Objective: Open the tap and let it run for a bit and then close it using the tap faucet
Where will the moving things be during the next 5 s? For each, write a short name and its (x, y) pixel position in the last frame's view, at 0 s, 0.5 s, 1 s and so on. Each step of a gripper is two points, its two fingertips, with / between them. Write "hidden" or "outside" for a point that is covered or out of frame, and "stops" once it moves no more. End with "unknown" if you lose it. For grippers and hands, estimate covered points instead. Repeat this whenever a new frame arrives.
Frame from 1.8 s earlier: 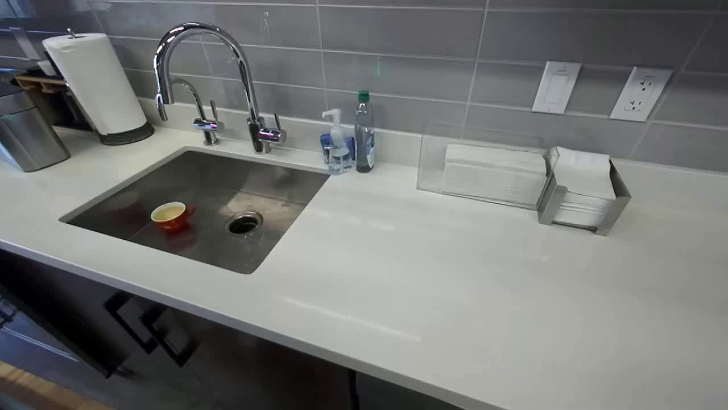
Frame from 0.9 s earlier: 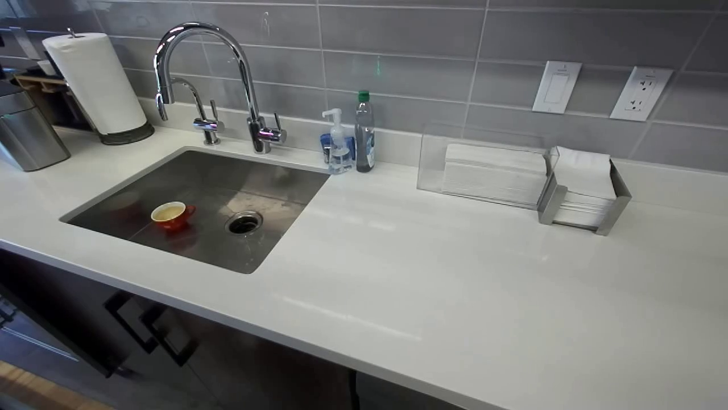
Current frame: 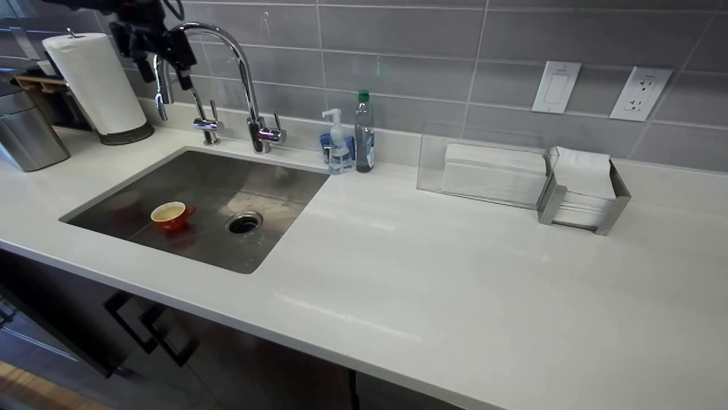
gripper: (188, 89)/(153, 83) (233, 77)/(203, 69) (231, 69)/(201, 58) (231, 69)/(201, 58) (239, 77)/(211, 67) (267, 102)/(242, 95) (280, 114)/(256, 107) (284, 117)/(268, 112) (283, 120)/(271, 115) (281, 120)/(278, 119) (284, 123)/(281, 121)

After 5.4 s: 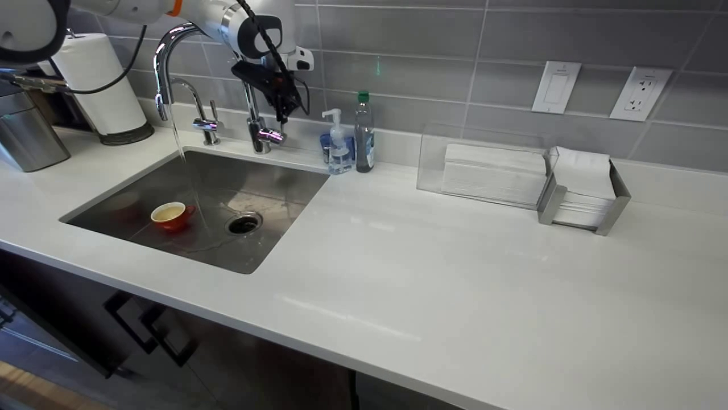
gripper: (284, 124)/(282, 122) (284, 124)/(282, 122) (285, 124)/(282, 122) (284, 124)/(282, 122) (283, 123)/(280, 121) (279, 119)/(275, 118) (277, 119)/(273, 117) (250, 99)/(230, 90) (259, 102)/(234, 89) (271, 101)/(242, 94) (280, 67)/(247, 61)

